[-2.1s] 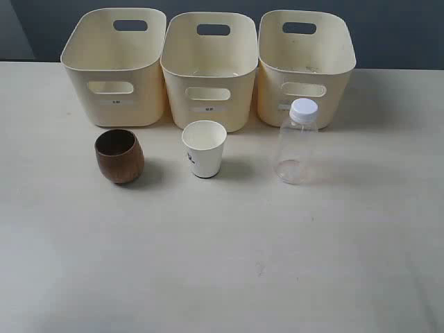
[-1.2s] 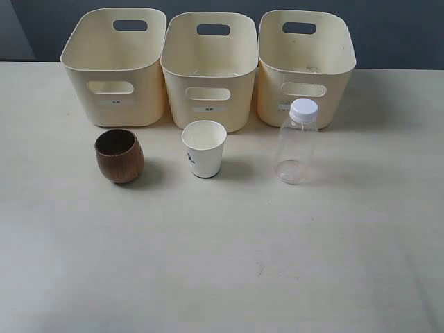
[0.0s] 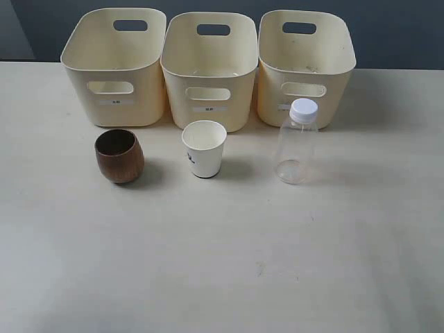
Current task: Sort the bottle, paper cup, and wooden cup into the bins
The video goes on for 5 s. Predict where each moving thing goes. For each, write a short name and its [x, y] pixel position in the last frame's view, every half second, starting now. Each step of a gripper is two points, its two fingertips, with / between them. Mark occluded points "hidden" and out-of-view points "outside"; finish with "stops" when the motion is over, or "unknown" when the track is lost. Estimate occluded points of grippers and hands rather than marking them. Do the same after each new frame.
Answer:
clear plastic bottle: [297, 142] [297, 142] [297, 142] [297, 142] [297, 142] [297, 142] [297, 142] [297, 142] [295, 142] [289, 137] [284, 102]
robot's right gripper: outside outside outside outside [405, 79]/[440, 76] [322, 91]/[354, 81] [295, 102]/[331, 90] [286, 114]/[319, 104] [277, 118]/[309, 110] [278, 120]/[302, 114] [281, 63]/[303, 59]

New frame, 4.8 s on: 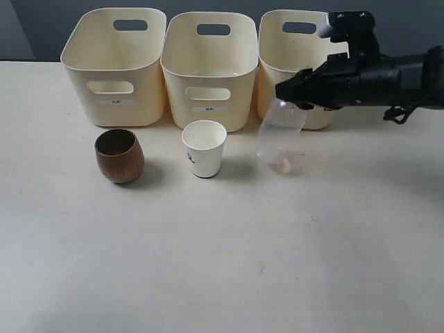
clear plastic bottle: [283, 127] [286, 64] [308, 40] [313, 41] [295, 58] [292, 67] [308, 79] hidden hidden hidden hidden
robot's right gripper: [277, 94]/[298, 90] [286, 23]/[309, 21] outside outside [293, 12]/[334, 8] outside [206, 47]/[239, 52] [196, 93]/[236, 91] [197, 93]/[238, 95] [201, 129]/[239, 131] [199, 126]/[237, 129]

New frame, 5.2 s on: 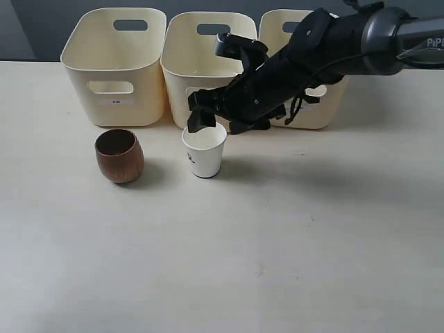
white paper cup: [204, 148] [204, 148] [201, 153] [196, 96] [201, 37] [207, 32] [208, 46] [210, 60] [210, 66] [210, 66] hidden
robot's right gripper: [191, 127]/[230, 129] [190, 139]/[229, 141] [213, 145]/[214, 145] [207, 106]/[208, 106] [219, 15]/[220, 15] [227, 20]/[228, 20] [217, 28]/[238, 26] [209, 30]/[244, 27] [196, 62]/[230, 62] [148, 94]/[183, 94] [100, 112]/[141, 111]

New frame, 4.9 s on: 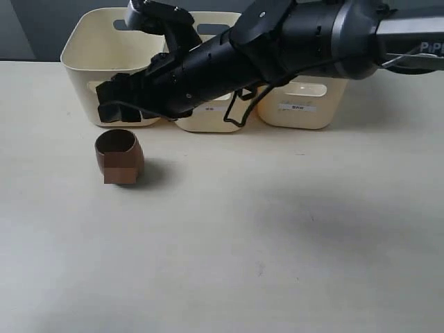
brown wooden cup: [119, 156] [119, 156] [119, 156] [119, 156] [119, 156] [119, 157] [117, 159] [102, 124] [85, 62] [99, 39] [128, 52]
robot's right gripper: [100, 113]/[141, 110] [114, 137]/[152, 136] [124, 142]/[161, 142] [126, 135]/[163, 136] [121, 128]/[157, 131] [119, 141]/[155, 144] [127, 148]/[150, 150] [131, 145]/[136, 145] [113, 32]/[118, 33] [128, 24]/[133, 24] [105, 29]/[142, 33]

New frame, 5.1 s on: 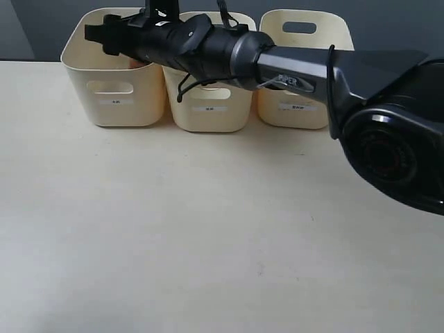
robot's right gripper: [103, 32]/[140, 35] [72, 21]/[112, 10] outside outside outside outside outside outside outside outside outside

